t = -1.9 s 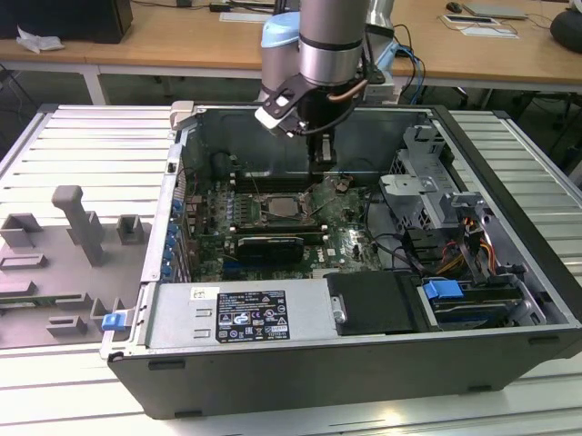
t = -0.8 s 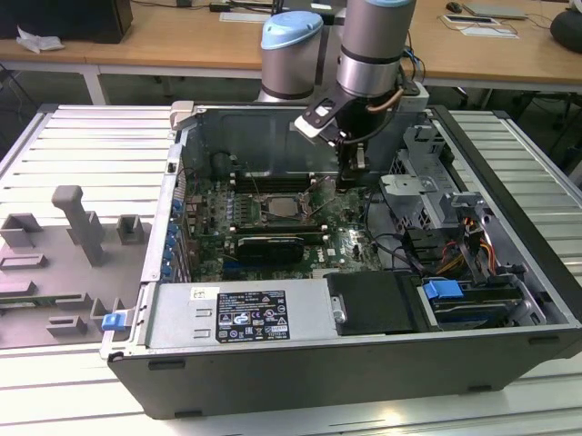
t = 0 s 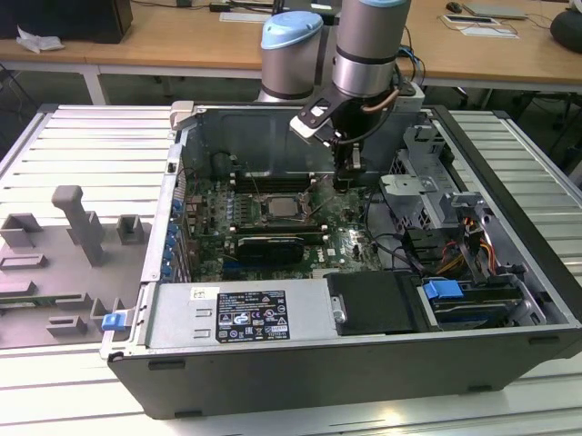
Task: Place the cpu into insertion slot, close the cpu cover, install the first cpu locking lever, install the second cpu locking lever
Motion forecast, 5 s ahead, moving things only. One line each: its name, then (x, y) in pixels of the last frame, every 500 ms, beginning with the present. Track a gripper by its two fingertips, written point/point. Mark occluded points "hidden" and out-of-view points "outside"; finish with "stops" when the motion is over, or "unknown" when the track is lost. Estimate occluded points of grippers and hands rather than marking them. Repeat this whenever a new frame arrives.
metal cpu socket cover: (318, 195) (313, 194) (307, 193) (301, 193) (289, 203) (285, 207) stops
gripper: (340, 188)/(340, 188) (335, 189)/(335, 188) (325, 189)/(325, 189) (314, 190)/(314, 189) (307, 191)/(307, 191) (300, 193)/(300, 193) (292, 194)/(292, 193) (288, 194)/(288, 194) (286, 194)/(286, 194) stops

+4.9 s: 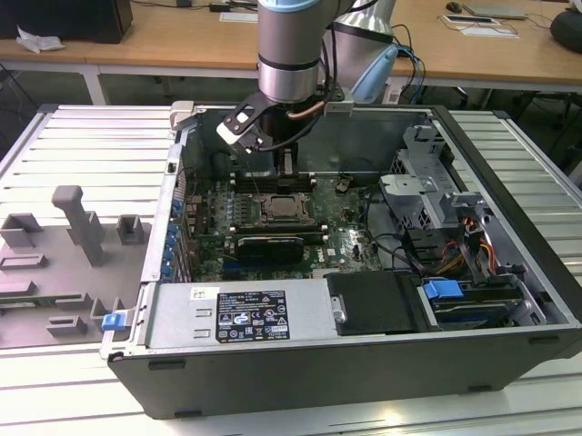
gripper: (283, 194)/(283, 194) (283, 192)/(283, 191) (284, 178)/(284, 178) stops

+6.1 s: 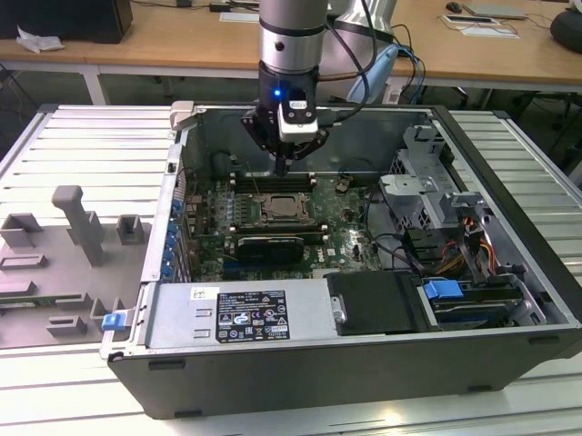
gripper: (282, 175)/(281, 175) (282, 175)/(281, 175) (281, 175)/(281, 175) (281, 176)/(280, 176) (281, 176)/(280, 176) (280, 176)/(280, 176) (279, 176)/(279, 176) (277, 177)/(277, 177) (277, 178)/(277, 178) (277, 178)/(277, 178) (269, 178)/(269, 178)

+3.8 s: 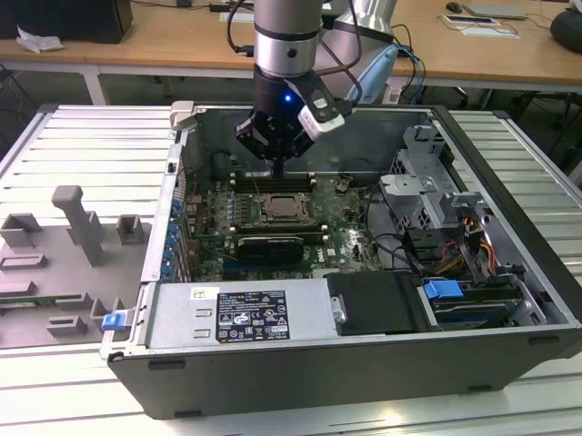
gripper: (277, 178)/(277, 178) (277, 178)/(277, 178) (273, 178)/(273, 178) (265, 178)/(264, 178) (261, 179)/(260, 179) (257, 179)/(256, 179) (249, 180)/(249, 180) (244, 180)/(244, 180) (242, 177)/(242, 177) stops

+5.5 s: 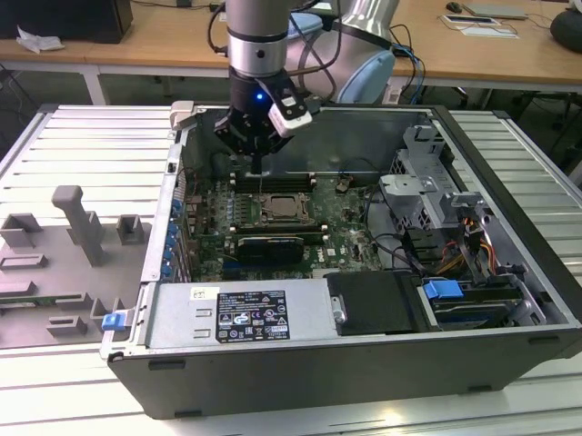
cpu locking lever: (261, 180) (265, 182) (269, 183) (273, 185) (277, 187) (277, 187) (277, 187) (278, 188) stops
gripper: (253, 173)/(252, 173) (270, 173)/(270, 173) (278, 173)/(277, 173) (278, 173)/(278, 173) (279, 177)/(279, 177) (281, 180)/(280, 180) (284, 181)/(283, 181) (285, 181)/(285, 181) (287, 183)/(287, 183) (290, 185)/(289, 185) (291, 187)/(291, 188)

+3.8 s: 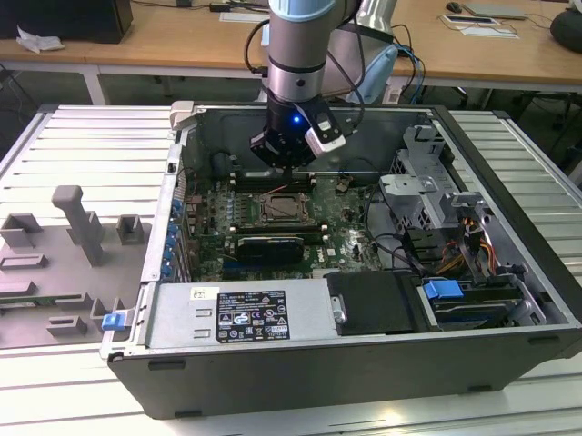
gripper: (286, 182)/(286, 182) (289, 184)/(288, 184) (291, 187)/(290, 187) stops

